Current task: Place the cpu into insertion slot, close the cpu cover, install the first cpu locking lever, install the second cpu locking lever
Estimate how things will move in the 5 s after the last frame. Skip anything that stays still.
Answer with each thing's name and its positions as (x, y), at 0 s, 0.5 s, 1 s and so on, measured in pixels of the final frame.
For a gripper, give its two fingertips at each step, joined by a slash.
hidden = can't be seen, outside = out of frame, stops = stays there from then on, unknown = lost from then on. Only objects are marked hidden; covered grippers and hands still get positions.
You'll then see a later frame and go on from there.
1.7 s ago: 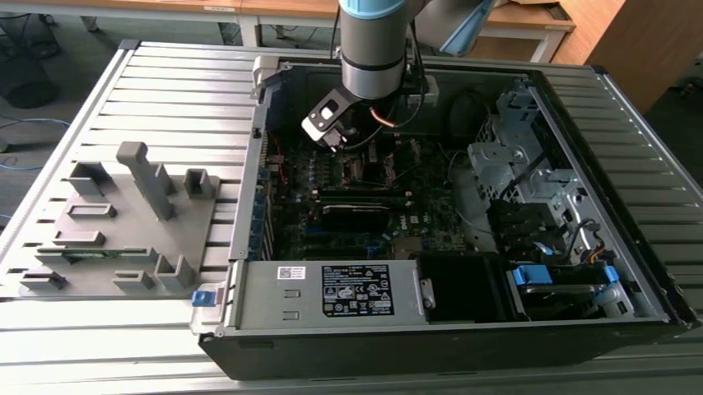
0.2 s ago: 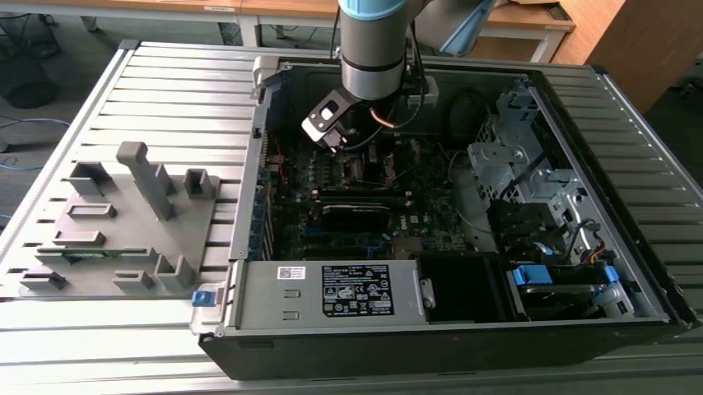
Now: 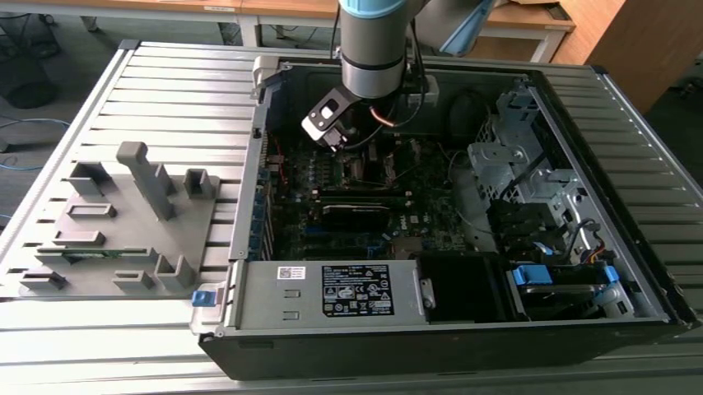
gripper: (372, 184)/(369, 161) (372, 180)/(369, 157) (373, 179)/(369, 156) (372, 176)/(370, 160) (371, 171)/(371, 166) stops

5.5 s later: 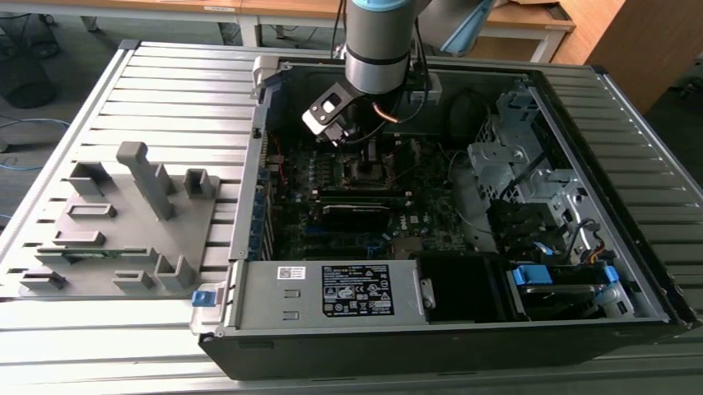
gripper: (367, 172)/(367, 172) (367, 173)/(367, 172) (368, 172)/(368, 172) (368, 169)/(368, 168) (369, 163)/(369, 163) (369, 162)/(369, 161) (369, 160)/(369, 160) (369, 159)/(369, 159) (369, 158)/(369, 157) stops

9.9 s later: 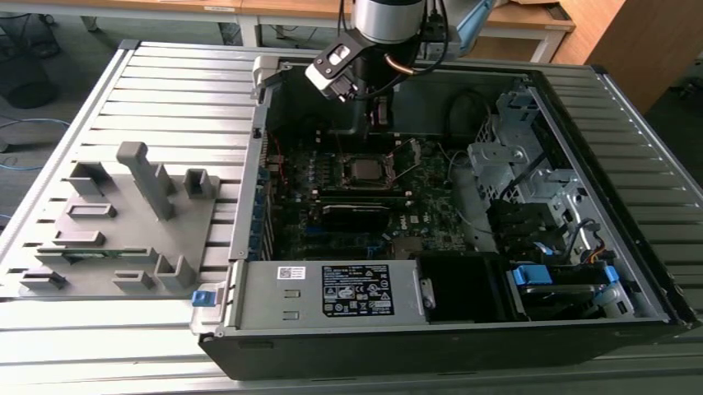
gripper: (375, 143)/(374, 143) (375, 142)/(375, 142) (375, 140)/(375, 140) (375, 139)/(375, 139) (377, 139)/(377, 139) (383, 139)/(383, 139) (389, 139)/(389, 139) (392, 139)/(392, 139) (393, 139)/(393, 139) (401, 139)/(401, 139) (410, 139)/(410, 139)

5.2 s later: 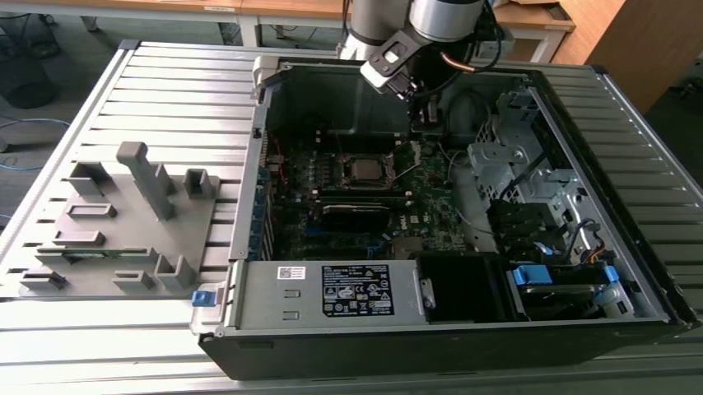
gripper: (414, 139)/(414, 139) (422, 139)/(422, 139) (428, 139)/(428, 139) (432, 139)/(432, 139) (432, 139)/(432, 139) (432, 140)/(432, 140) (431, 143)/(431, 143) (432, 145)/(432, 145) (432, 148)/(431, 148) stops

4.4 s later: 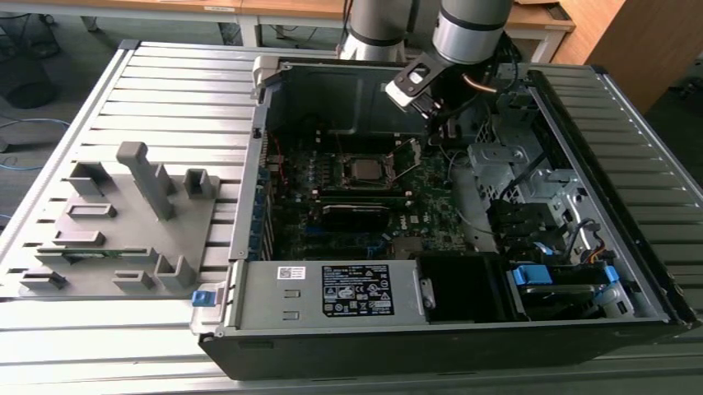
metal CPU socket cover: (405, 158) (405, 158) (405, 157) (404, 157) (400, 158) (391, 161) (381, 164) (372, 167) stops
gripper: (431, 150)/(431, 150) (430, 153)/(430, 153) (430, 153)/(430, 153) (429, 153)/(429, 153) (423, 153)/(423, 153) (415, 154)/(415, 153) (406, 154)/(406, 154) (395, 154)/(395, 154) (384, 155)/(384, 155) (379, 155)/(379, 155) (377, 155)/(377, 155)

